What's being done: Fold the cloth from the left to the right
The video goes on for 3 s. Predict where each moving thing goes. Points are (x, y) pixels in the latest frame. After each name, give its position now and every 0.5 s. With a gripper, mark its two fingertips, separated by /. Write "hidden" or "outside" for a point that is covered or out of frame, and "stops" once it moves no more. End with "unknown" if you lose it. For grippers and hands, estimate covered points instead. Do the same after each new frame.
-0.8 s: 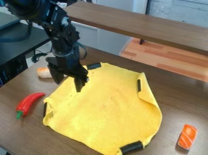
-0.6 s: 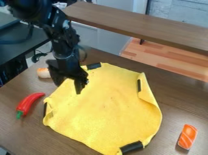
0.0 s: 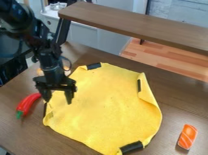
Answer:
yellow cloth: (103, 107) (103, 107) (103, 107) (106, 106) (110, 106) (116, 106) (122, 106)
black robot gripper: (47, 101)/(69, 104) (43, 108)/(65, 109) (41, 113)/(58, 114) (53, 101)/(62, 100) (69, 91)/(73, 91) (94, 88)/(98, 87) (118, 84)/(122, 83)

